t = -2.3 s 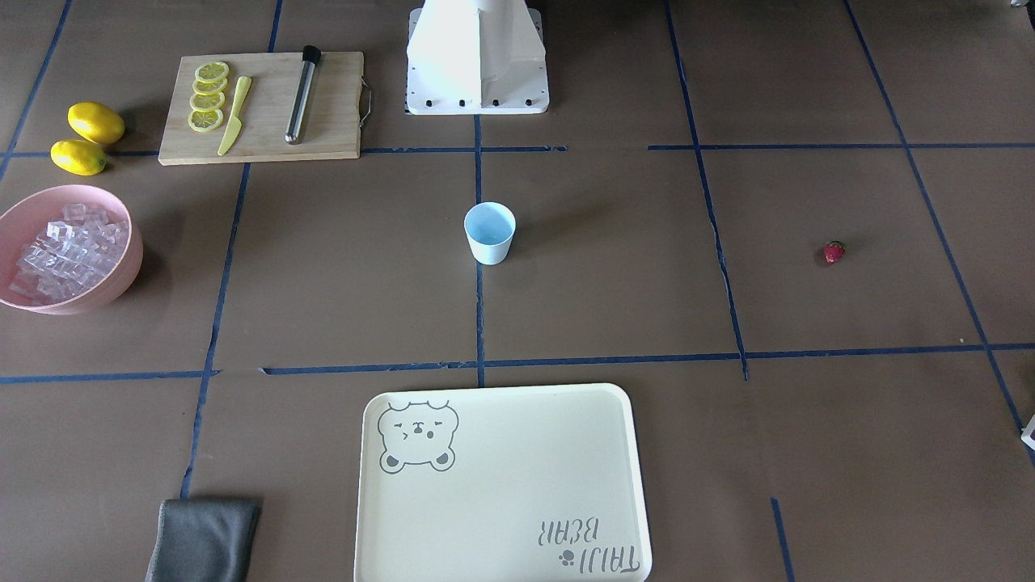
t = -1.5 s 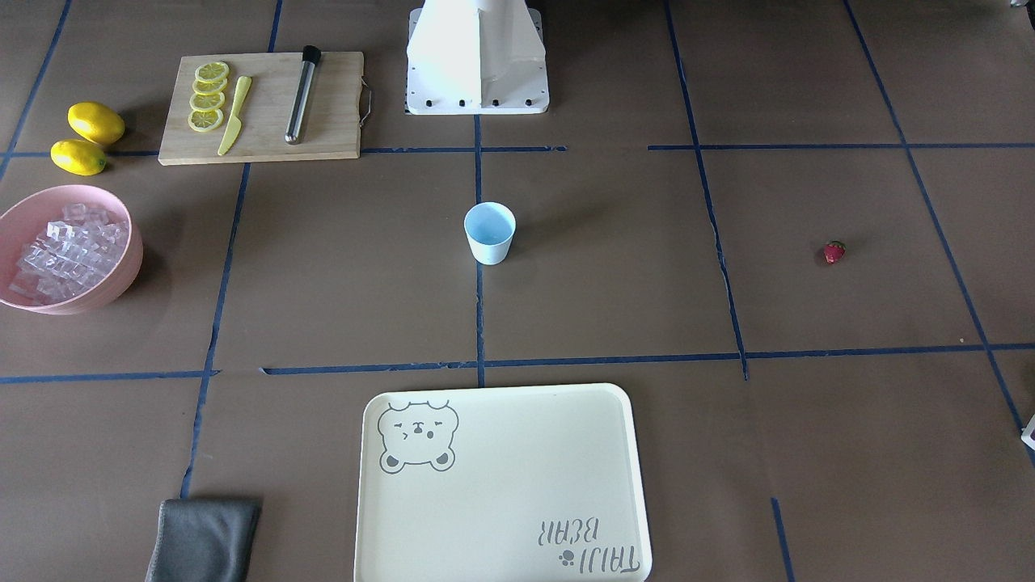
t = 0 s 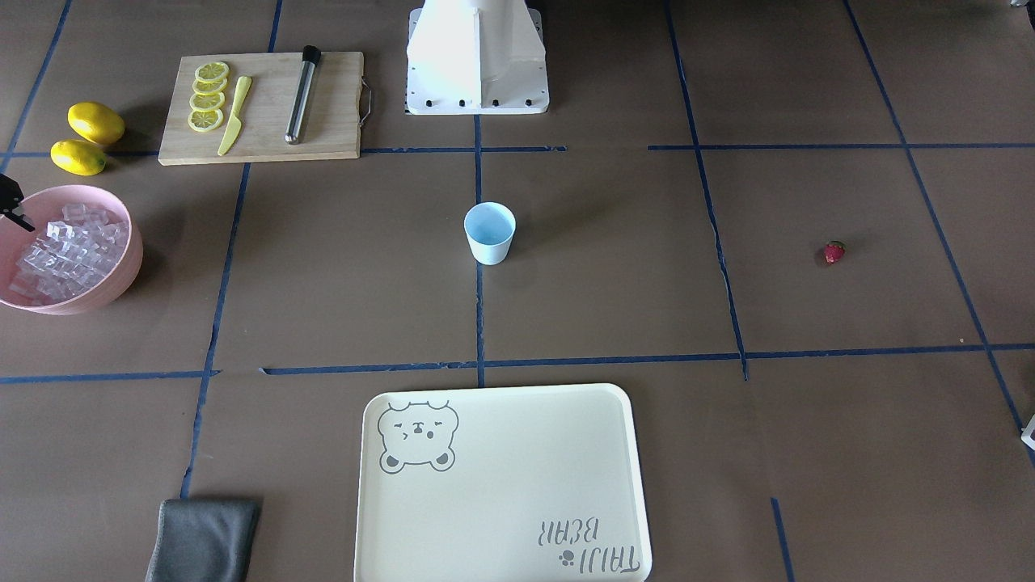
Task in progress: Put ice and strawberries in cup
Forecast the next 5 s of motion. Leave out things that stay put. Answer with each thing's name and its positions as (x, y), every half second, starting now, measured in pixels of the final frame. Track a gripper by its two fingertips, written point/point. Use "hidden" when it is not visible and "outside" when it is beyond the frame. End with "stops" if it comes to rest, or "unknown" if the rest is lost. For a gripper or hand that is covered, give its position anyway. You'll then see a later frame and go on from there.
clear ice cube: (61, 264) (61, 264) (61, 264) (61, 264) (61, 263) (58, 261) (68, 258) (121, 250) (174, 241) (260, 220) (357, 194)
robot's right gripper: (32, 228)/outside (78, 236)/(17, 276) (96, 234)/(39, 273) (101, 235)/(49, 272) (99, 243)/(64, 268) (91, 250)/(75, 262) (51, 256)/(33, 267) (23, 273)/(1, 279) (168, 254)/(148, 260) (328, 214)/(309, 221) (429, 191)/(410, 196)

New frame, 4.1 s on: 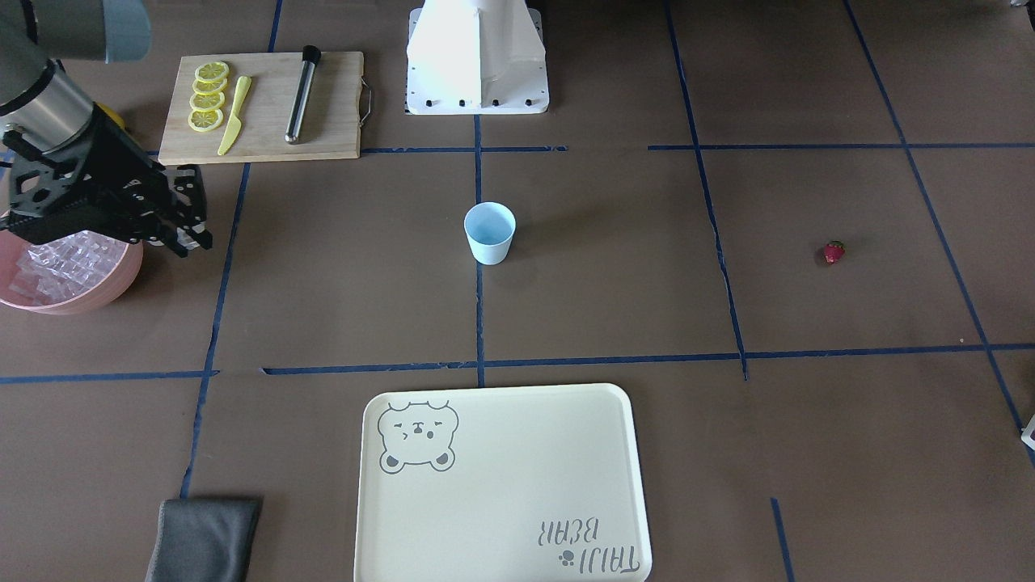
clear ice cube: (188, 239) (285, 214) (381, 188) (425, 190) (455, 199) (485, 208) hidden hidden hidden hidden hidden
robot's right gripper: (216, 244)/(196, 251) (360, 207)/(341, 213) (445, 192)/(426, 197) (490, 209)/(472, 212) (495, 215)/(478, 217) (509, 212)/(480, 215) (523, 205)/(464, 213) (470, 204)/(406, 218) (341, 193)/(272, 214) (209, 195)/(137, 221) (118, 199)/(50, 222)

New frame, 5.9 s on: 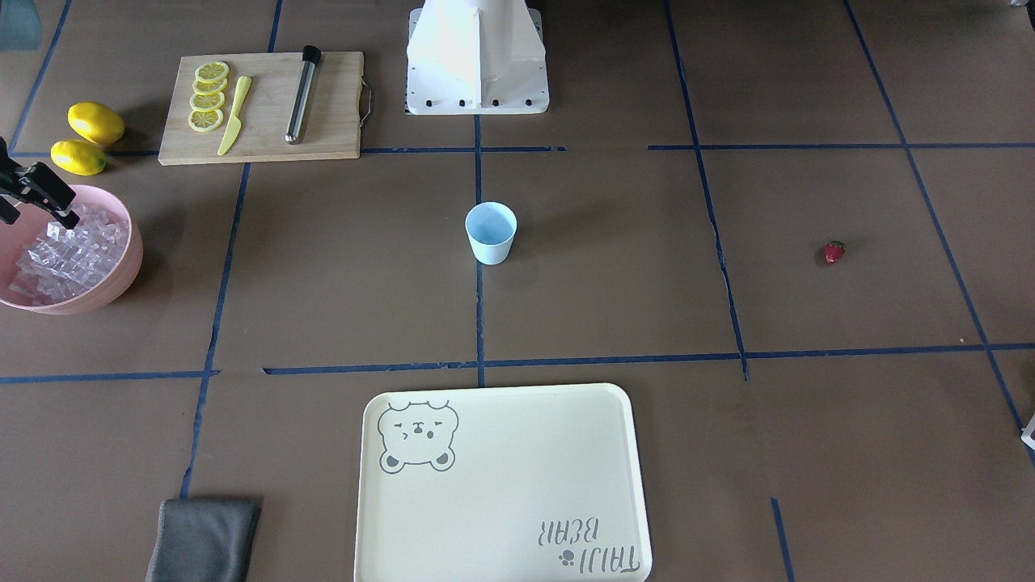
clear ice cube: (58, 233) (58, 233) (58, 233) (58, 233) (45, 231) (27, 229) (44, 229) (184, 236) (323, 235) (441, 218) (483, 215)
robot's right gripper: (75, 224)/(21, 219) (71, 227)/(23, 219) (82, 228)/(39, 221) (81, 231)/(45, 225) (76, 231)/(59, 229) (50, 226)/(31, 226) (39, 233)/(18, 238) (167, 253)/(145, 259) (349, 226)/(328, 230) (464, 218)/(445, 221) (499, 217)/(482, 219)

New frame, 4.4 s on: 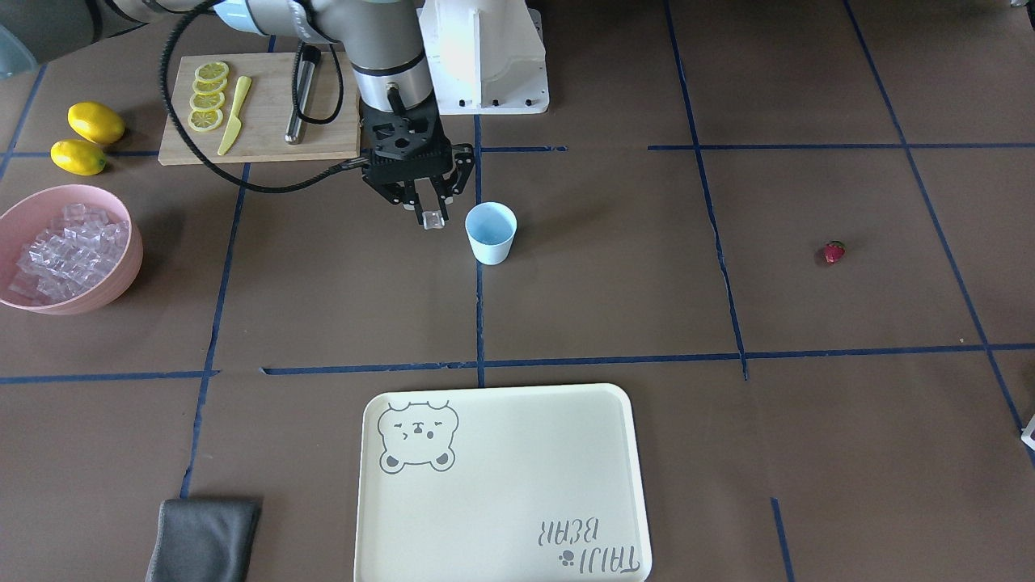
clear ice cube: (432, 218) (477, 215) (491, 214) hidden hidden hidden hidden hidden hidden hidden hidden
robot's right gripper: (446, 217)/(427, 220) (498, 218)/(480, 220) (502, 213)/(484, 215) (523, 203)/(466, 210) (500, 215)/(437, 224) (371, 217)/(302, 235) (228, 208)/(155, 229) (95, 205)/(24, 209) (45, 234)/outside (37, 252)/outside (56, 251)/(19, 233)

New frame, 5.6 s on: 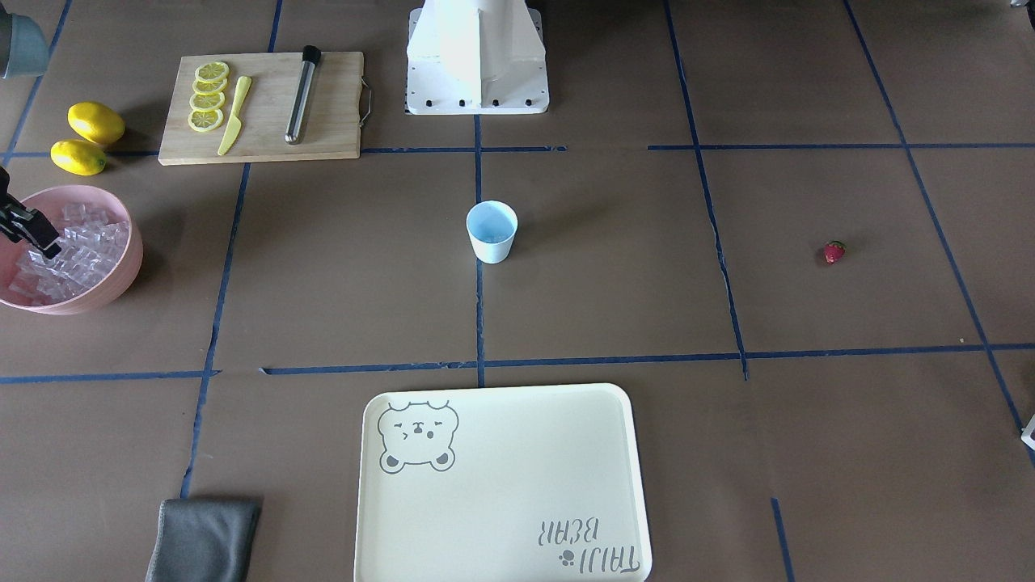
clear ice cube: (39, 257) (34, 255) (29, 254) (30, 254) (60, 257) (171, 244) (281, 233) (390, 225) (496, 217) hidden hidden
robot's right gripper: (58, 253)/(25, 238) (54, 253)/(41, 247) (51, 251)/(38, 246) (43, 256)/(27, 253) (73, 257)/(54, 261) (159, 250)/(139, 255) (330, 221)/(311, 225) (467, 221)/(449, 224) (505, 217)/(489, 219) (514, 216)/(481, 219) (519, 220)/(457, 227)

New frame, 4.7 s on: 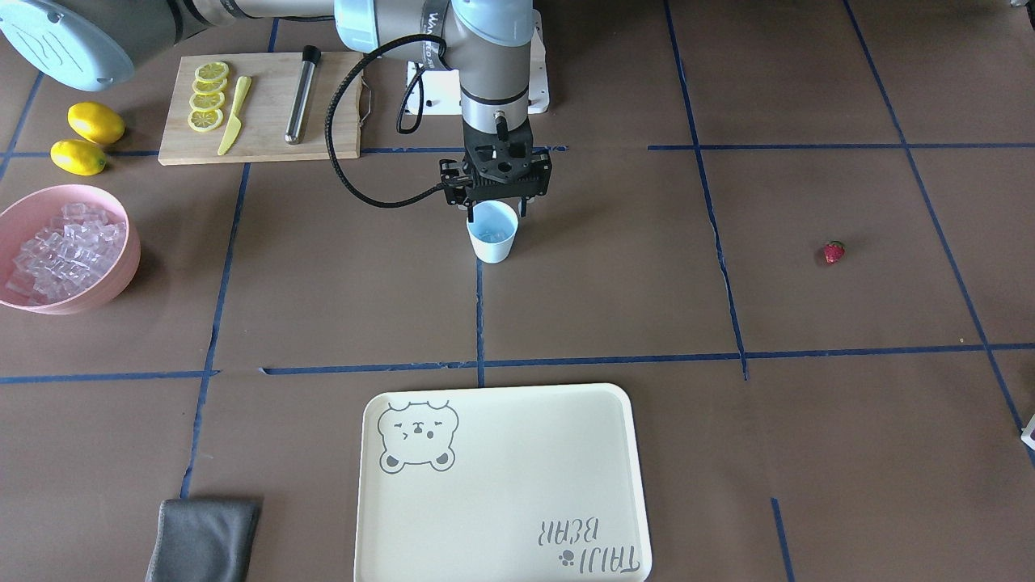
robot's left gripper: outside outside outside outside outside/(976, 185) (965, 196)/(901, 185) (918, 205)/(859, 200) (873, 228)/(820, 223) (863, 245)/(812, 240) (856, 254)/(810, 250) (850, 259)/(811, 255)
robot's right gripper: (519, 213)/(475, 218) (503, 237)/(438, 245) (357, 304)/(280, 321) (55, 330)/outside outside outside outside stops

